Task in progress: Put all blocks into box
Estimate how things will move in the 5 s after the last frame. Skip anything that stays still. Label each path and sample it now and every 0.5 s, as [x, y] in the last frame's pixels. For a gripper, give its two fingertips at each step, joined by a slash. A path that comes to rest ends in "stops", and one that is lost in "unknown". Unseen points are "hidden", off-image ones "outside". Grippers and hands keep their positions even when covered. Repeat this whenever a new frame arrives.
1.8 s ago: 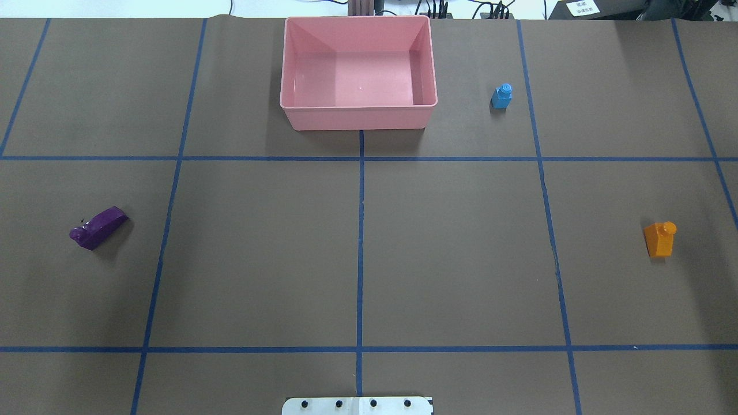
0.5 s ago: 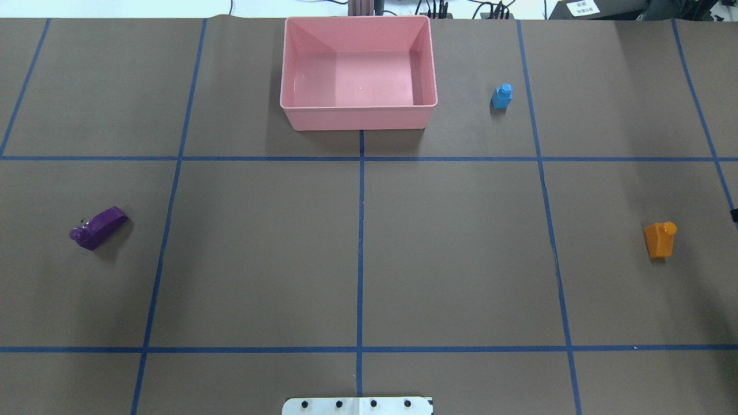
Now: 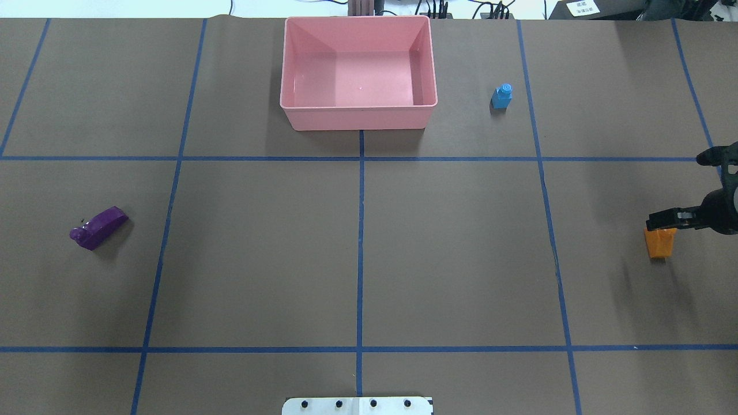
orange block: [660, 240] [660, 240] [658, 241] [638, 217] [587, 167] [485, 101] hidden hidden hidden [379, 95] [379, 95]
robot's left gripper: outside outside outside outside outside outside outside outside outside/[5, 166] [47, 171]/[71, 202] [74, 201]/[97, 232]
robot's right gripper: [650, 227]/[694, 225] [646, 236]/[689, 234] [643, 236]/[675, 237] [638, 228]/[653, 228] [582, 162]/[595, 162] [481, 92]/[495, 94] [384, 56]/[400, 58] [369, 76]/[395, 77] [374, 67]/[419, 69] [459, 81]/[508, 77] [517, 102]/[568, 96]

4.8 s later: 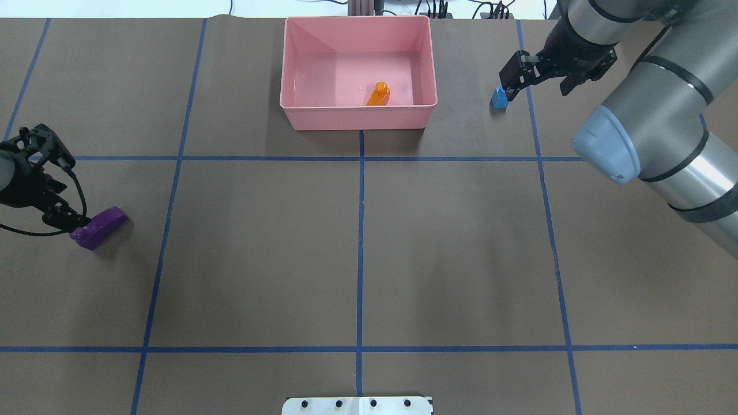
purple block: [99, 227] [101, 226] [102, 224] [116, 199] [193, 138] [289, 70] [307, 74] [326, 77] [333, 78] stops
small blue block: [502, 97] [502, 97] [502, 97] [502, 97] [502, 97] [502, 97] [502, 97] [502, 97] [501, 95] [498, 84] [482, 42]
robot's left gripper: [64, 190]/[86, 221] [82, 210]/[106, 240] [90, 222]/[100, 234] [109, 200]/[123, 206] [188, 141]/[204, 137] [284, 66]/[300, 59] [316, 50]/[336, 44] [317, 58]/[360, 46] [320, 62]/[363, 50] [319, 70]/[362, 59] [260, 101]/[308, 104]
robot's right gripper: [506, 97]/[556, 91] [520, 104]/[571, 98] [522, 105]/[572, 99] [528, 102]/[577, 95] [525, 96]/[570, 90] [510, 79]/[551, 74] [504, 72]/[544, 68] [495, 82]/[534, 80] [482, 99]/[516, 97] [490, 88]/[504, 88] [472, 39]/[486, 42]

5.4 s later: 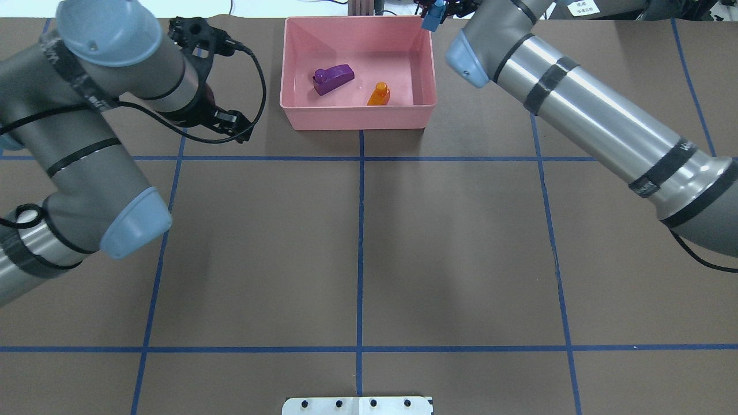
small blue block: [434, 15] [388, 41] [365, 65] [344, 88] stops
robot's left gripper: [196, 123]/[243, 137] [114, 145]/[157, 168] [60, 176]/[101, 200] [52, 190]/[96, 211] [46, 254]/[85, 282] [40, 321]/[69, 359] [7, 371]/outside outside outside outside outside
robot's right gripper: [426, 17]/[441, 22] [382, 41]/[397, 45] [346, 51]/[384, 63] [348, 61]/[393, 70] [410, 84]/[462, 86] [501, 107]/[556, 103] [561, 120]/[617, 113] [602, 135]/[658, 124] stops

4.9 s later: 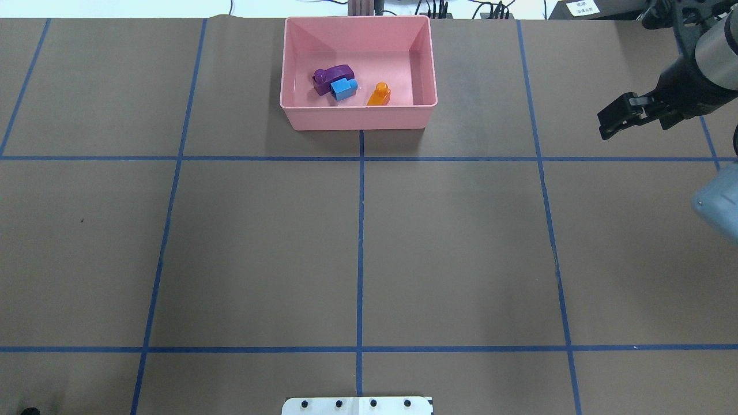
long blue block: hidden hidden [43, 402] [128, 311] [217, 227] [299, 137] [330, 63] [320, 50] [308, 81] [306, 89] [306, 89]
robot's left gripper: outside outside [24, 404]/outside [126, 294]/[140, 306] [213, 211]/[229, 218] [292, 116]/[310, 119] [324, 38]/[342, 39] [313, 29]/[330, 31] [304, 37]/[347, 43] [246, 58]/[291, 75] [106, 91]/[142, 122]
robot's right gripper: [603, 135]/[659, 125] [602, 134]/[658, 124] [602, 133]/[658, 124] [606, 134]/[662, 124] [630, 140]/[684, 127] [702, 159]/outside outside outside outside outside outside

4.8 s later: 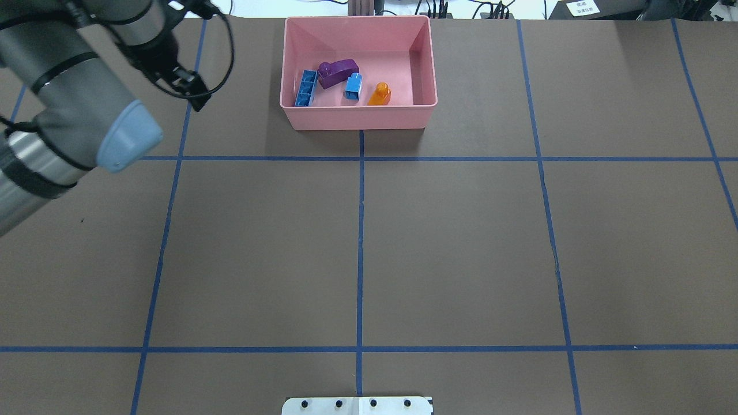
green block: hidden hidden hidden hidden hidden hidden hidden hidden [524, 65] [435, 48] [409, 78]
robot's left gripper: [156, 82]/[196, 108] [72, 100]/[108, 133] [67, 104]/[102, 137] [67, 104]/[103, 137] [70, 107]/[105, 139] [70, 108]/[106, 140] [72, 109]/[107, 141] [72, 109]/[107, 141] [67, 112]/[103, 143] [67, 113]/[104, 144] [55, 125]/[92, 154]
robot's right gripper: outside outside outside outside outside outside outside [710, 111]/[726, 110] [521, 66]/[538, 68] [424, 42]/[440, 43] [396, 56]/[430, 59]

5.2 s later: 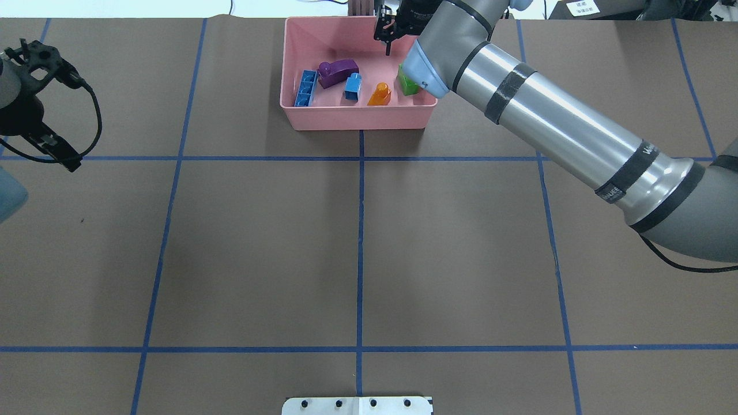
robot's left gripper: [36, 138]/[75, 166] outside/[3, 164] outside outside outside outside stops
robot's right gripper: [391, 54]/[434, 57] [450, 71]/[496, 70] [550, 100]/[598, 91] [682, 135]/[728, 123] outside outside outside outside outside outside outside

